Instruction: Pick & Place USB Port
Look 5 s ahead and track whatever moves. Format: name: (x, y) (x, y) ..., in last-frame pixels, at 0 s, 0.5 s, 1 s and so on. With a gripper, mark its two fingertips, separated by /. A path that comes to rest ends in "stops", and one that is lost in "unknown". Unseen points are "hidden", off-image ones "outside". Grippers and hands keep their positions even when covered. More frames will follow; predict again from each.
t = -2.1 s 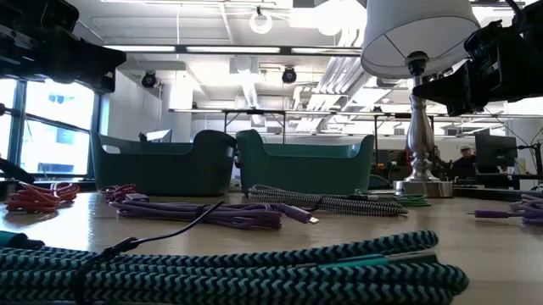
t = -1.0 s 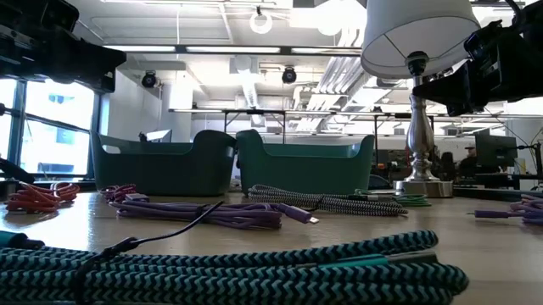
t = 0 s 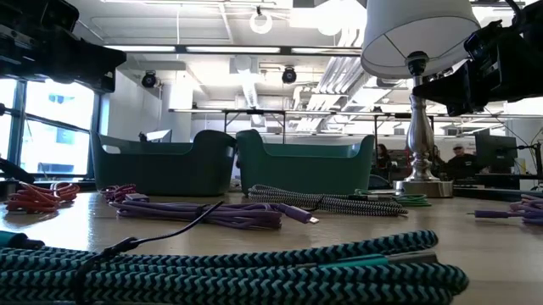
green USB cable bundle: (392, 199) (392, 199) (392, 199) (392, 199) (392, 199) (392, 199) (396, 199) (401, 200) (360, 104) (306, 32) (270, 12)
robot's left gripper: (121, 59)/(121, 59) (127, 62)/(127, 62) (134, 67)/(134, 67) (131, 49)/(131, 48) (129, 32)/(121, 24) (130, 29)/(120, 20) (130, 29)/(121, 21) (130, 29)/(121, 20) outside outside outside
robot's right gripper: (413, 91)/(413, 91) (410, 83)/(410, 83) (416, 45)/(416, 45) outside (433, 55)/(416, 64) (437, 147)/(413, 149) (417, 196)/(395, 193) (417, 219)/(412, 218) (382, 140)/(381, 140) (320, 51)/(320, 51) outside

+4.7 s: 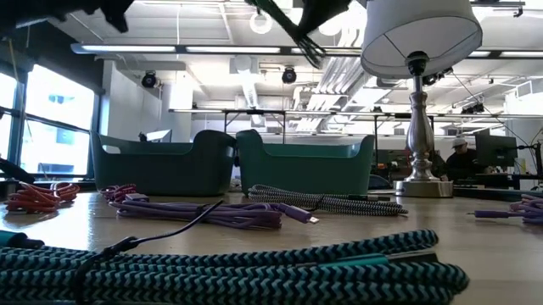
green USB cable bundle: (288, 27) (259, 2) (253, 2) (250, 4) (192, 13) hidden hidden hidden hidden hidden hidden
robot's left gripper: outside outside outside outside outside (147, 61)/(146, 61) (155, 95)/(146, 94) (131, 47)/(115, 39) (129, 99)/(108, 97) (138, 146)/(118, 148) (124, 184)/(104, 185)
robot's right gripper: (293, 38)/(292, 38) outside outside outside outside outside outside outside outside outside outside

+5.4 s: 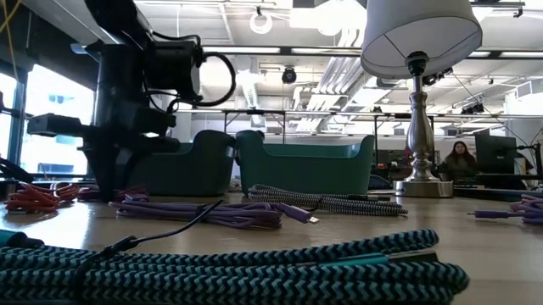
maroon USB cable bundle: (111, 194) (165, 68) hidden hidden hidden hidden (322, 11) hidden hidden hidden hidden
robot's left gripper: (103, 201)/(100, 201) (173, 51)/(171, 50) outside outside outside outside outside outside outside outside (154, 1)/outside
robot's right gripper: outside outside outside outside outside outside (316, 16)/(316, 16) (321, 84)/(321, 87) (338, 61)/(329, 84) (341, 113)/(324, 128) (314, 134)/(305, 150)

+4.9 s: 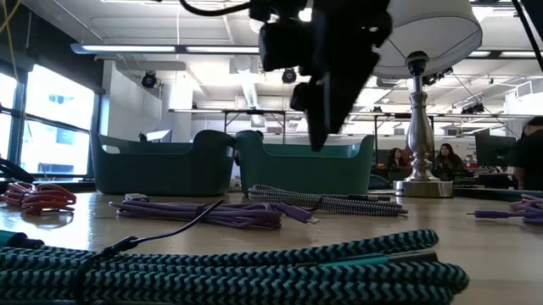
black-and-white braided cable bundle: (326, 202) (326, 202) (329, 184) (333, 163) (336, 146) hidden hidden hidden hidden hidden hidden
purple USB cable bundle: (531, 213) (531, 213) (531, 213) (531, 213) (531, 213) (531, 213) (531, 213) (531, 213) (531, 213) (531, 213) (522, 203)
robot's left gripper: outside (139, 3)/outside outside outside outside (137, 15)/(124, 9) (125, 32)/(110, 27) (118, 36)/(103, 30) (118, 36)/(104, 30) (116, 35)/(102, 28) (114, 33)/(99, 26)
robot's right gripper: (329, 134)/(315, 151) (302, 165)/(306, 172) (314, 209)/(319, 209) (320, 219)/(320, 219) (328, 114)/(328, 114) (322, 94)/(323, 94) (317, 79)/(324, 91) (403, 15)/(420, 43) (496, 40)/(537, 46) outside outside

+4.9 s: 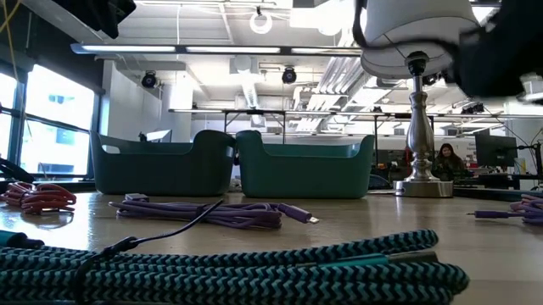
purple USB cable bundle: (531, 213) (487, 164) (443, 116) hidden hidden hidden hidden (152, 31) (128, 117) hidden hidden
robot's left gripper: (114, 34)/(99, 26) (114, 33)/(99, 26) (127, 5)/outside outside outside outside outside (159, 38)/(158, 38) (145, 90)/(137, 89) (126, 81)/(110, 73) (85, 89)/(56, 75)
robot's right gripper: outside outside (478, 181)/(479, 181) outside outside outside outside outside outside outside outside

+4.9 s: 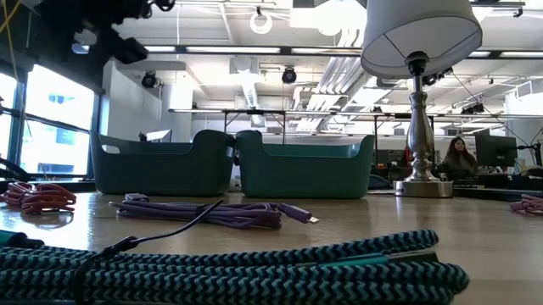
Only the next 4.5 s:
orange-red USB cable bundle: (37, 198) (37, 198) (37, 198) (43, 197) (49, 197) (140, 62) (170, 67) hidden hidden hidden
robot's left gripper: (88, 75)/(61, 60) (63, 141)/(29, 132) (51, 164)/(16, 158) (42, 182)/(5, 176) (1, 200)/outside (121, 62)/(119, 61) (168, 74)/(167, 74) (150, 106)/(149, 106) (154, 106)/(148, 103) (122, 49)/(109, 35)
robot's right gripper: outside outside outside outside outside outside outside outside/(312, 1) outside/(314, 4) outside

